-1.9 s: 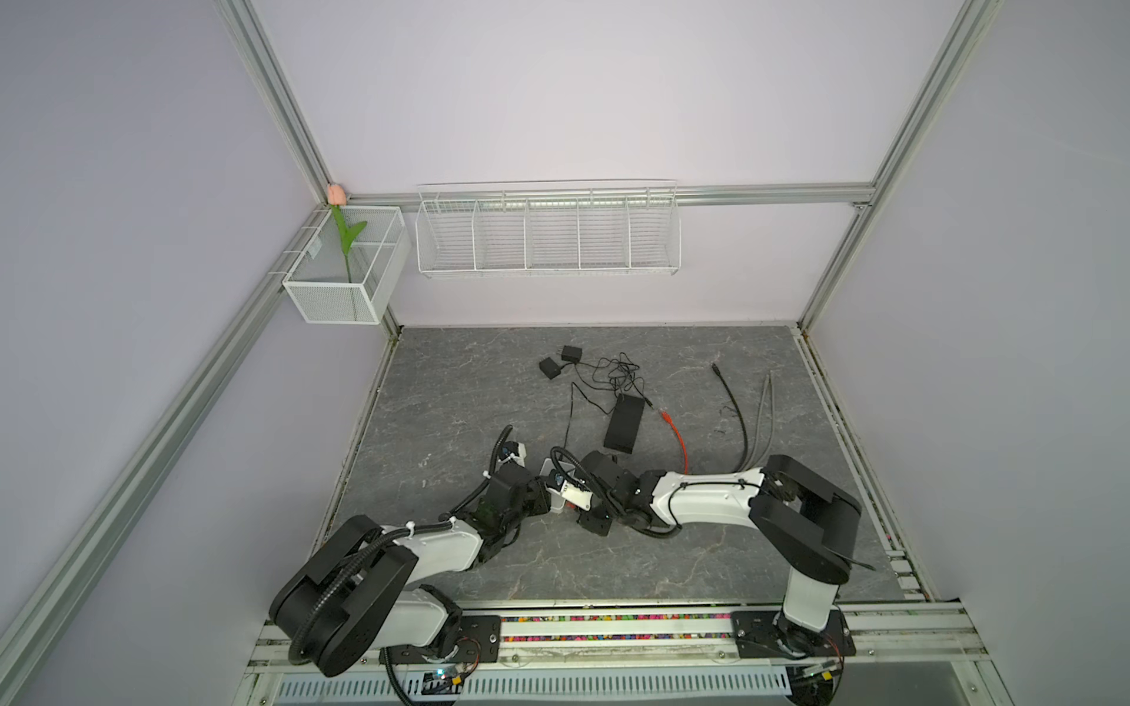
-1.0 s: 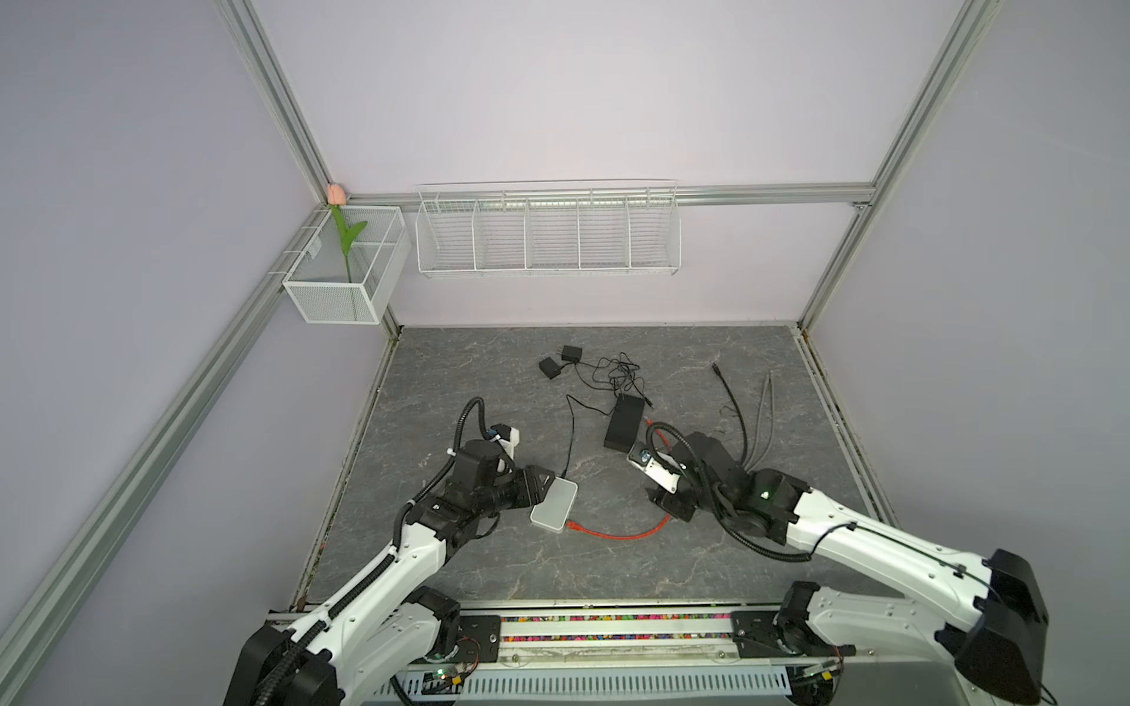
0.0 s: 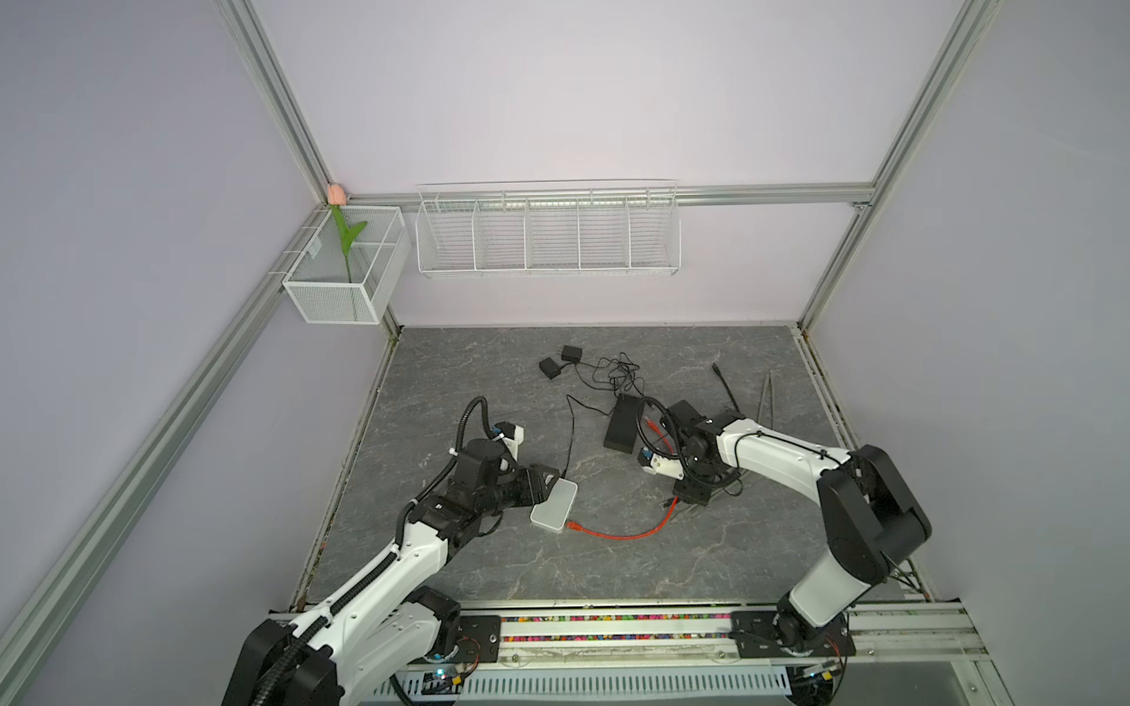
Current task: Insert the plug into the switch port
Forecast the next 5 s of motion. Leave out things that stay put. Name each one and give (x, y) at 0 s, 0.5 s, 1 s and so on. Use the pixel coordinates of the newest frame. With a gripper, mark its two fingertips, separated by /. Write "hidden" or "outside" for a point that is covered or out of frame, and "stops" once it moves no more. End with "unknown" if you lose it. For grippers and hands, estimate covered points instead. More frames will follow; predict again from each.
black ethernet cable: (743, 454) (743, 454) (762, 459) (761, 464) (719, 478) (697, 482) stops
left gripper: (547, 494)/(558, 471) (547, 494)/(558, 471) (542, 486)/(551, 461) (543, 481)/(552, 456) (563, 477)/(571, 455) (589, 478)/(594, 462) stops
right gripper: (673, 496)/(685, 503) (669, 491)/(676, 496) (667, 424)/(673, 430) (666, 424)/(671, 430) (655, 475)/(660, 480) (640, 495)/(645, 501) (633, 491)/(639, 497) (625, 498)/(630, 503) (620, 499)/(626, 505) (634, 489)/(643, 498) (629, 491)/(637, 499)

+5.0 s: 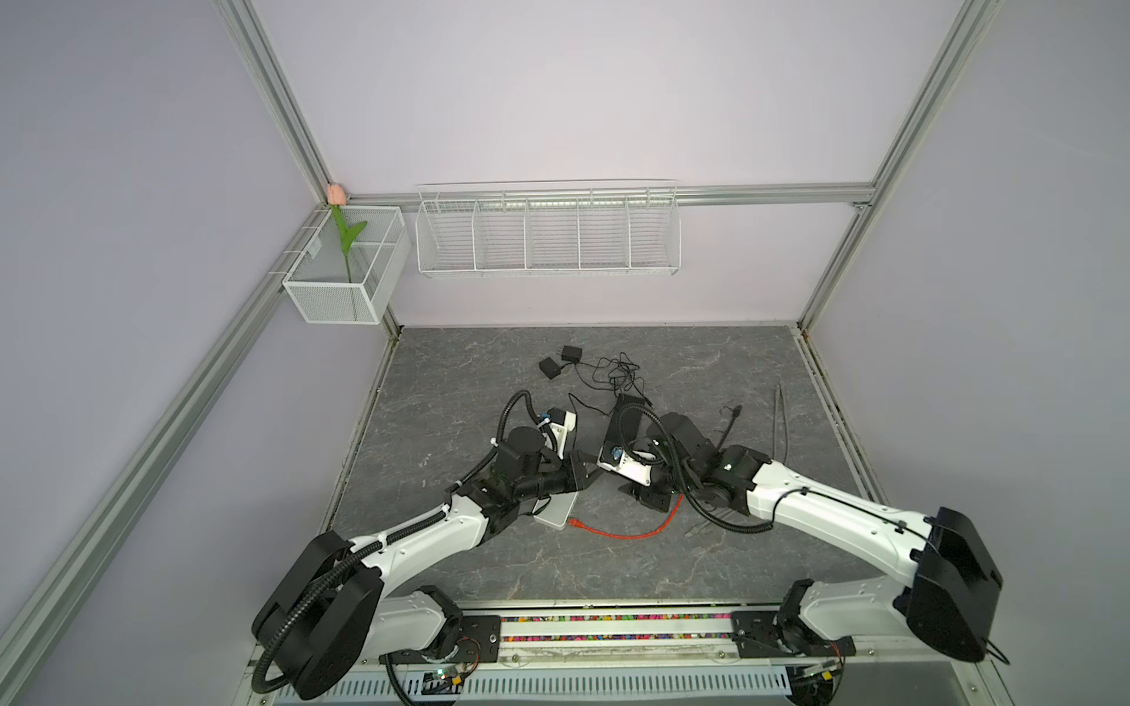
black ethernet cable: (689, 482) (689, 482) (695, 484) (694, 498) (694, 519) (690, 517) (689, 517) (688, 517) (685, 515) (684, 512) (677, 500)
left gripper: (591, 475)/(593, 468) (591, 475)/(593, 468) (557, 469)/(562, 452) (539, 477)/(542, 459) (544, 492)/(551, 473) (547, 494)/(556, 475) (546, 498)/(555, 480) (545, 500)/(554, 482) (542, 502)/(553, 484) (539, 499)/(549, 480) (536, 487)/(543, 467)
right gripper: (629, 491)/(637, 499) (629, 489)/(636, 496) (618, 479)/(623, 486) (606, 496)/(611, 501) (591, 515)/(597, 521) (581, 512)/(586, 517) (578, 512)/(584, 517) (576, 511)/(582, 516) (572, 506)/(577, 511) (570, 504)/(576, 510) (576, 492)/(584, 503)

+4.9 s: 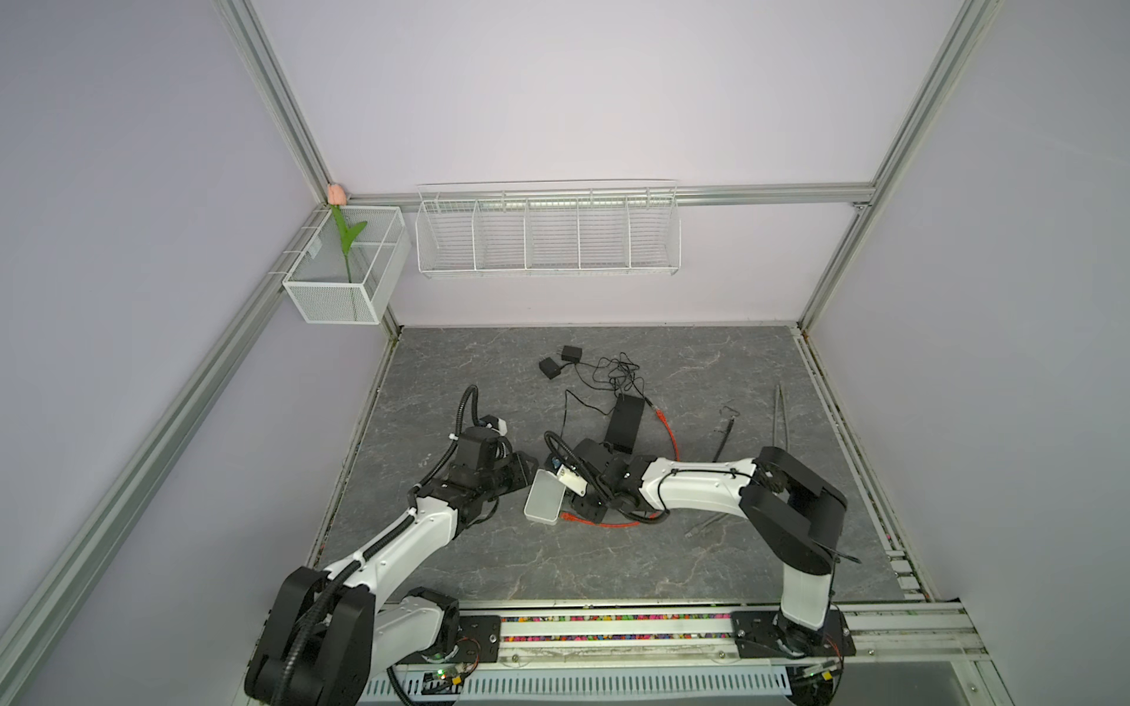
small white network switch: (546, 498) (544, 499) (546, 499) (532, 491) (518, 482) (509, 475) (504, 468) (486, 445) (464, 409) (458, 400) (454, 394)
red ethernet cable: (660, 508) (659, 508) (659, 508) (642, 508) (625, 507) (612, 505) (601, 502) (563, 501) (514, 494) (501, 488) (493, 484)
black ethernet cable: (678, 499) (673, 503) (673, 503) (659, 504) (646, 504) (636, 504) (628, 503) (584, 506) (523, 507) (506, 502) (496, 499)
left gripper: (528, 484)/(535, 464) (567, 503)/(577, 480) (588, 510)/(597, 491) (566, 498)/(575, 477) (544, 485)/(553, 463) (529, 481)/(539, 459) (519, 481)/(530, 461) (497, 462)/(505, 442) (468, 429)/(475, 408) (473, 413)/(482, 396) (507, 412)/(515, 393)
right gripper: (569, 501)/(576, 510) (606, 455)/(620, 473) (646, 448)/(659, 469) (651, 448)/(663, 471) (655, 447)/(667, 472) (660, 447)/(672, 474) (664, 447)/(676, 476) (666, 447)/(679, 478) (667, 448)/(680, 480) (680, 449)/(689, 479) (688, 450)/(695, 478)

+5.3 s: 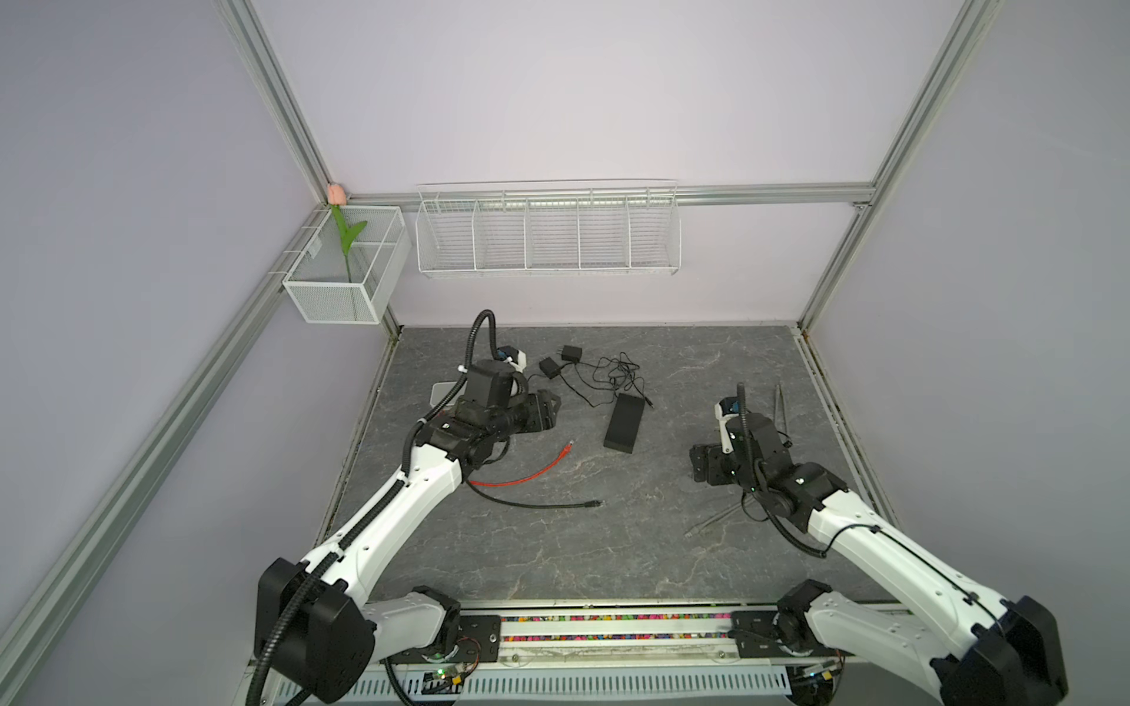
left gripper: (553, 424)/(558, 399) (599, 413)/(602, 388) (615, 414)/(620, 390) (624, 415)/(631, 394) (621, 414)/(639, 403) (613, 418)/(640, 415) (610, 424)/(640, 425) (609, 429)/(641, 434) (609, 431)/(640, 436) (605, 428)/(636, 434) (596, 426)/(627, 433)
right gripper: (690, 450)/(696, 478) (710, 448)/(713, 478) (717, 459)/(719, 489) (730, 465)/(730, 496) stops

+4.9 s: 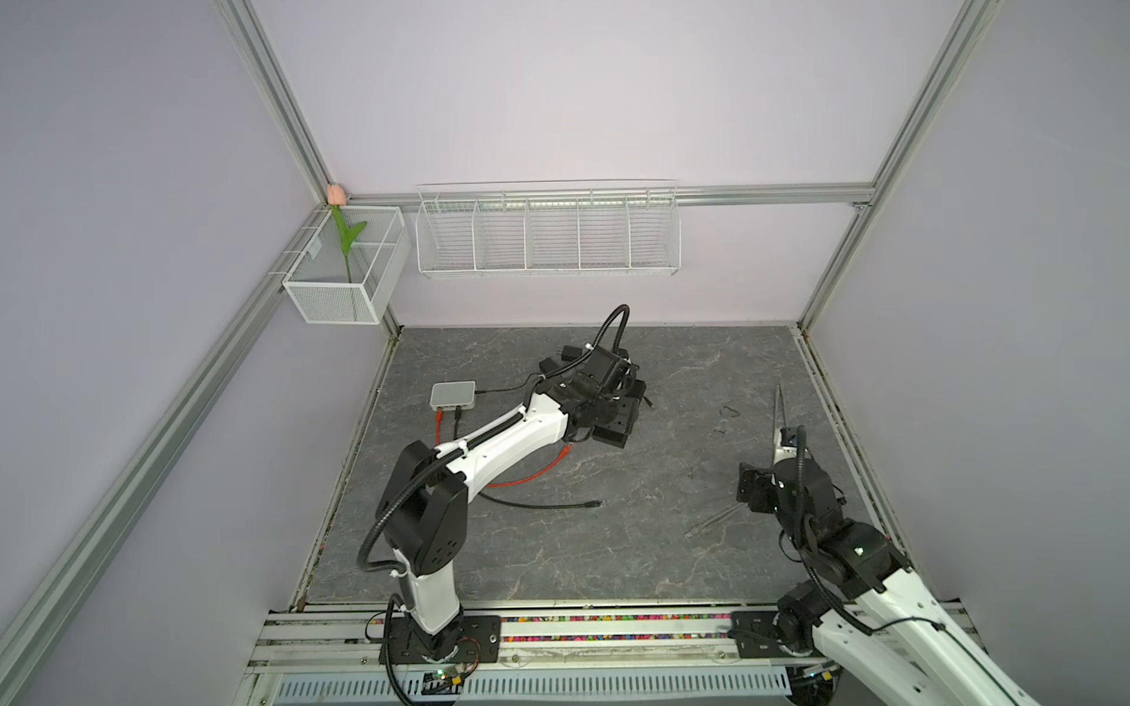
black network switch: (618, 417) (597, 424) (581, 437) (564, 456) (552, 470) (553, 475) (553, 476) (553, 477) (555, 480) (572, 482) (603, 488)
left gripper: (599, 424)/(630, 431) (580, 444)/(608, 450) (566, 466)/(594, 469) (552, 487)/(579, 486) (542, 501)/(568, 497) (542, 503)/(569, 500) (542, 504)/(569, 501) (542, 505)/(569, 501) (545, 507)/(571, 503) (560, 507)/(586, 507) (587, 509)/(614, 514)
right gripper: (740, 466)/(738, 498) (713, 470)/(716, 501) (675, 431)/(679, 460) (644, 394)/(651, 418) (637, 381)/(645, 401) (634, 383)/(645, 402) (634, 391)/(646, 405) (638, 396)/(645, 405) (648, 383)/(651, 390) (671, 336)/(673, 342) (675, 380)/(677, 385)

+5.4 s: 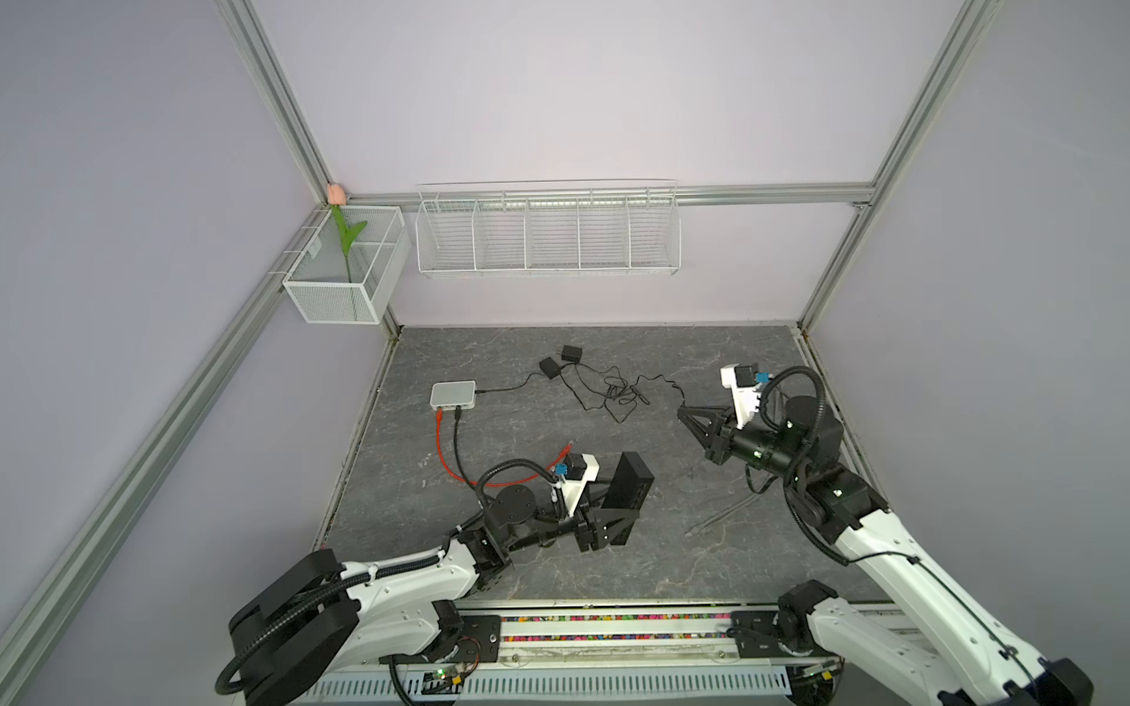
black network switch: (625, 492) (632, 511) (631, 524) (626, 525) (621, 527) (614, 525) (608, 521) (605, 518) stops
black power adapter with thin cord and plug: (616, 387) (611, 397) (606, 406) (602, 410) (599, 411) stops
left gripper: (607, 510)/(634, 519) (614, 524)/(638, 538) (613, 533)/(636, 549) (608, 532)/(629, 549) (603, 534)/(624, 550) (596, 532)/(619, 548) (591, 528)/(614, 546) (588, 525)/(612, 542) stops
right gripper: (678, 411)/(680, 417) (673, 432)/(674, 437) (665, 445)/(666, 450) (649, 452)/(650, 457) (638, 462)/(639, 467) (631, 475)/(633, 481) (629, 483)/(631, 488) (626, 485)/(627, 490) stops

